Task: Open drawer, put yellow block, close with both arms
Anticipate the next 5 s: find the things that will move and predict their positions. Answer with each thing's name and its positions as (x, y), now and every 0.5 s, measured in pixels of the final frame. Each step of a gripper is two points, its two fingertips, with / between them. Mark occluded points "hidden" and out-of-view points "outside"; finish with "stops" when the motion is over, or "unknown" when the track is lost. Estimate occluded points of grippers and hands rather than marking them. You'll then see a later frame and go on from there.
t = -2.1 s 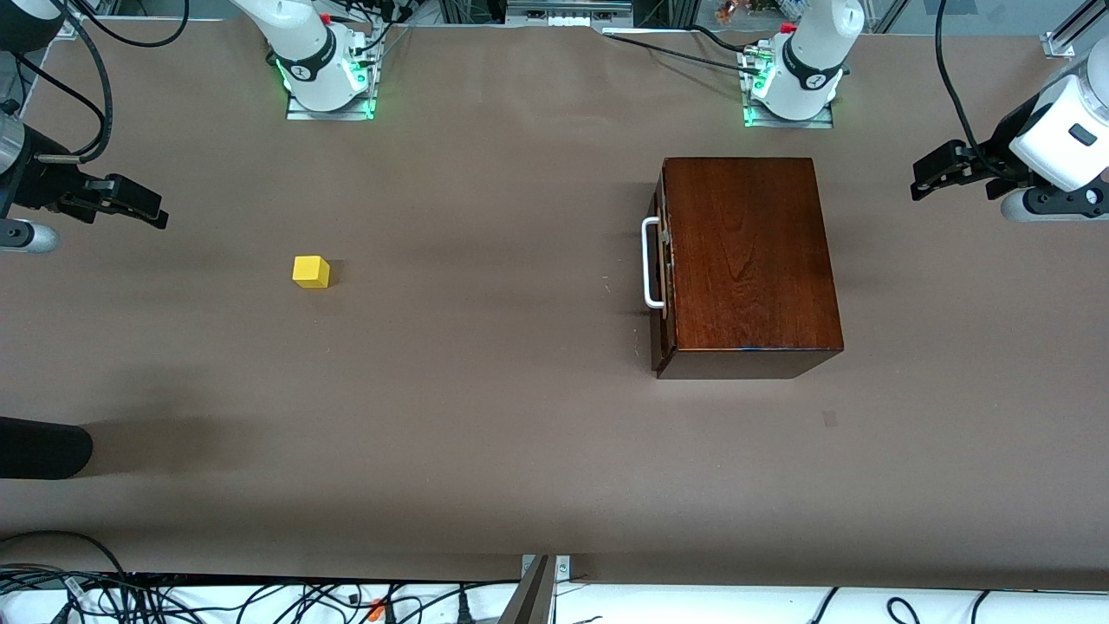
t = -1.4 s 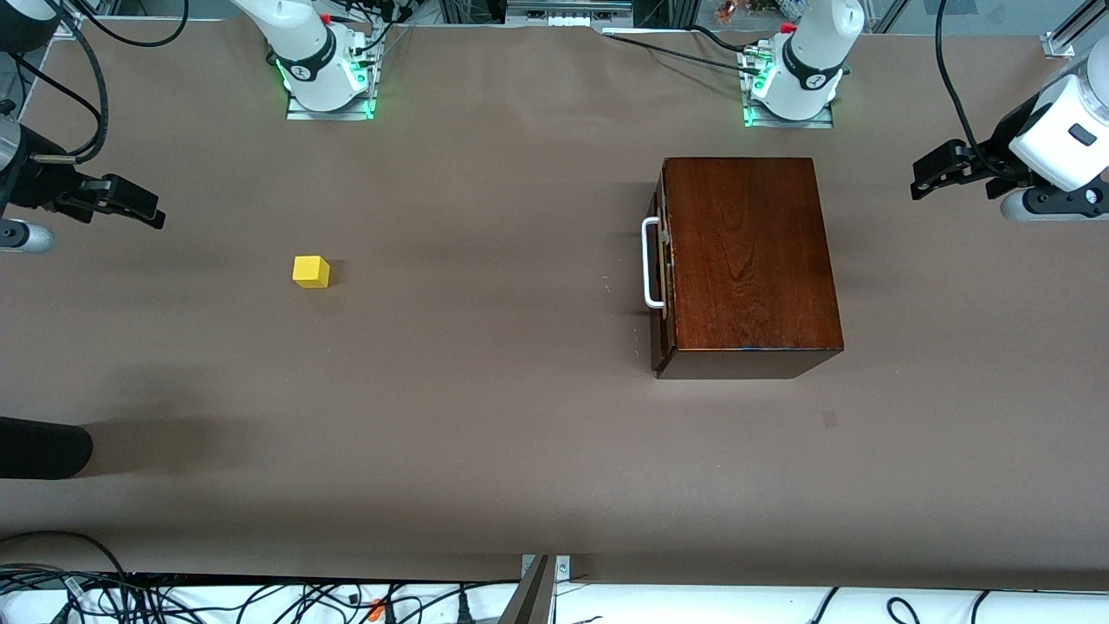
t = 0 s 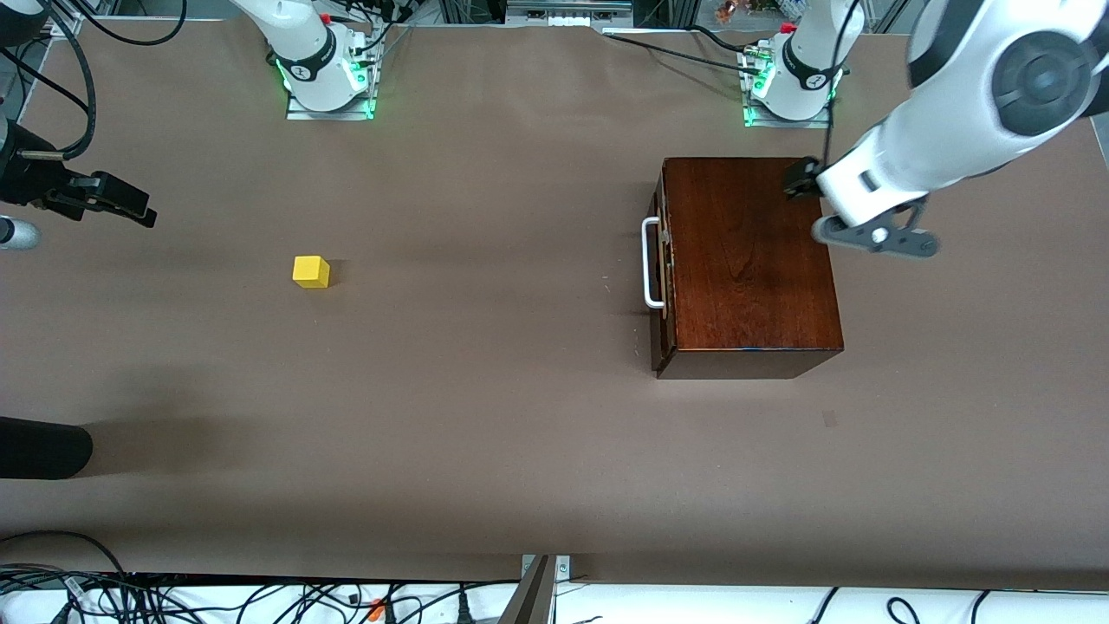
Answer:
robot's left gripper: (790, 195)/(853, 207) (671, 223)/(731, 229) (622, 247)/(677, 248) (607, 258)/(658, 259) (613, 262)/(662, 263) (611, 264)/(659, 265) (608, 264)/(656, 264) (608, 265)/(656, 264) (605, 264)/(651, 264) (600, 268)/(647, 267) (589, 270)/(636, 269)

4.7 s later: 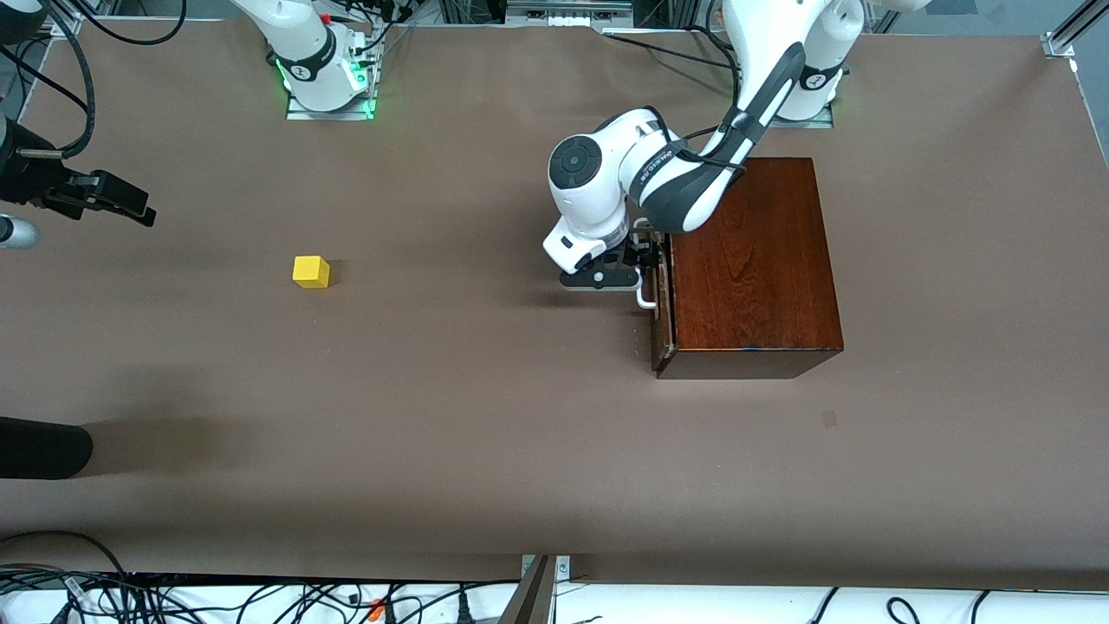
wooden drawer with white handle: (724, 265) (719, 265) (704, 265) (698, 265) (695, 265) (695, 265) (687, 265) stops
robot's left gripper: (594, 269)/(642, 269) (587, 270)/(635, 269) (571, 268)/(618, 268) (562, 269)/(610, 269) (562, 270)/(609, 270) (561, 270)/(609, 269) (546, 265)/(594, 264) (558, 250)/(611, 248) (661, 250)/(724, 248) (811, 238)/(882, 246) (918, 231)/(990, 236)
robot's right gripper: (84, 213)/(150, 219) (84, 213)/(150, 219) (84, 213)/(150, 219) (84, 213)/(150, 219) (84, 213)/(150, 219) (84, 213)/(150, 219) (84, 213)/(150, 219) (84, 213)/(150, 219) (104, 215)/(170, 218) (173, 228)/(236, 226) (248, 273)/(299, 271)

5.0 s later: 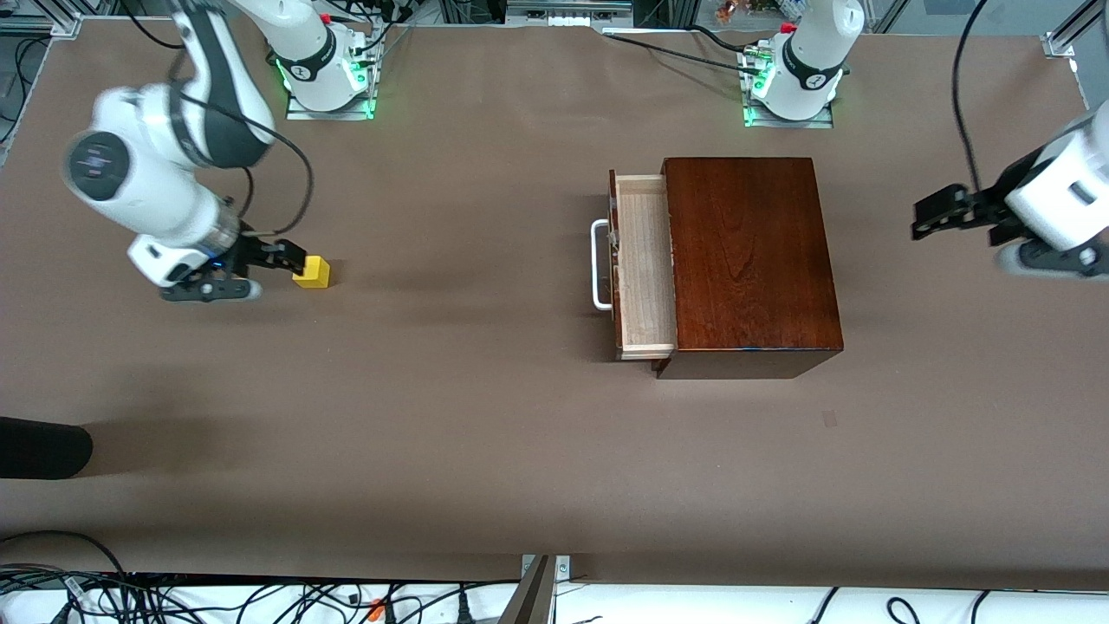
yellow block: (310, 272) (310, 272) (313, 272) (317, 268) (277, 249) (366, 217) (480, 182) (584, 185) (634, 205) (642, 226) (645, 233)
robot's left gripper: (920, 230)/(992, 235) (947, 206)/(1020, 208) (941, 207)/(1013, 209) stops
robot's right gripper: (250, 274)/(301, 272) (288, 282)/(333, 280) (294, 280)/(337, 278) (306, 276)/(331, 274) (267, 260)/(296, 258) (278, 206)/(311, 219) (445, 166)/(463, 195) (584, 170)/(589, 202) (640, 198)/(642, 227) (636, 217)/(638, 244) (639, 225)/(641, 251)

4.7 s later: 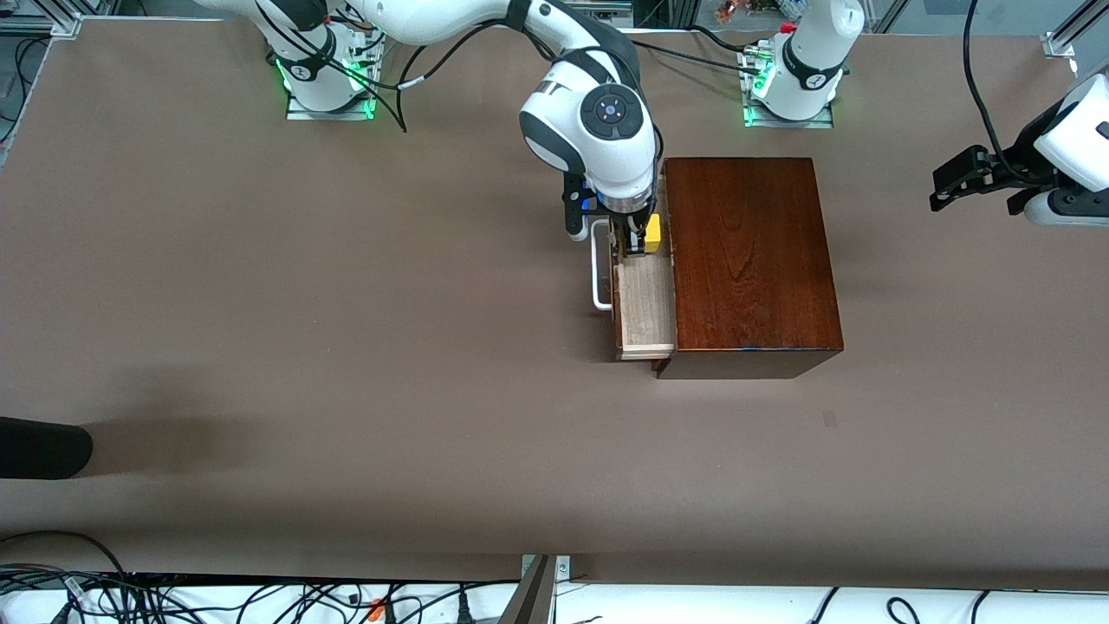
yellow block: (645, 232) (645, 234) (645, 236) (645, 237) (645, 237) (645, 237) (645, 237) (645, 237) (648, 237) (667, 239) hidden
wooden drawer with white handle: (681, 265) (681, 265) (681, 265) (681, 265) (681, 265) (681, 265) (681, 265) (681, 265) (684, 265) (703, 265) (730, 265)
robot's left gripper: (935, 204)/(1007, 206) (935, 204)/(1007, 206) (935, 204)/(1007, 206) (903, 189)/(973, 204) (769, 177)/(819, 216) (633, 188)/(658, 242) (583, 215)/(584, 265) (584, 237)/(577, 282) (589, 240)/(582, 286) (608, 240)/(603, 287) (636, 254)/(635, 302)
robot's right gripper: (636, 221)/(638, 248) (639, 224)/(641, 252) (641, 206)/(645, 253) (570, 190)/(583, 243) (392, 203)/(430, 253) (246, 214)/(301, 251) (129, 213)/(191, 232) (83, 225)/(152, 230) stops

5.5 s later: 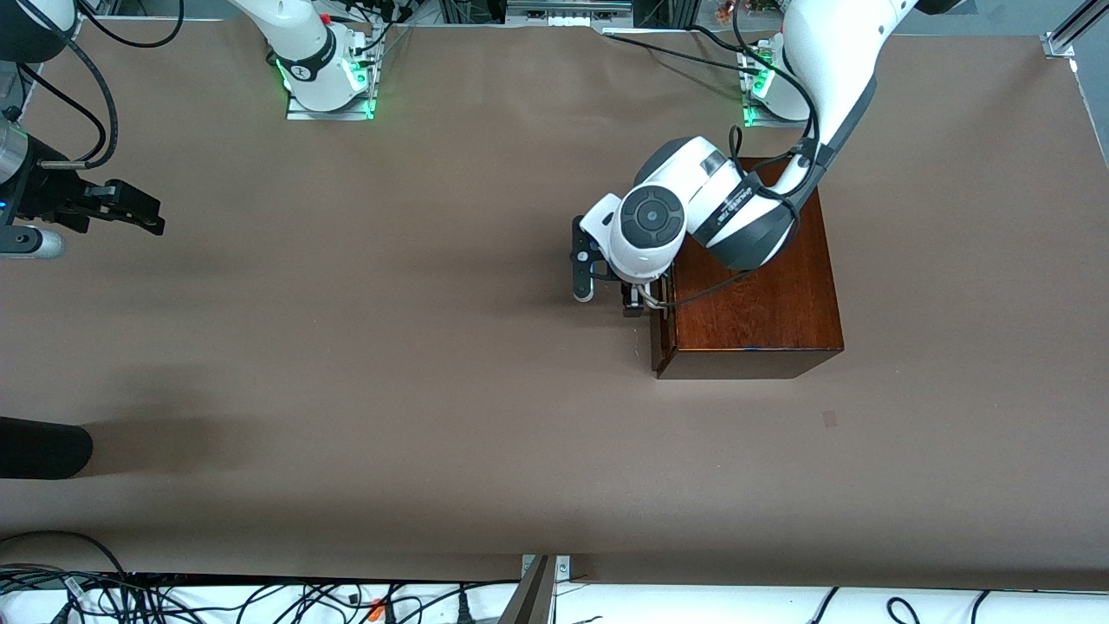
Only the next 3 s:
robot's left gripper: (628, 252)/(630, 301) (644, 218)/(669, 268) (742, 214)/(795, 254) (885, 238)/(954, 257) (956, 200)/(1030, 200) (947, 206)/(1017, 205) (943, 197)/(1015, 197)

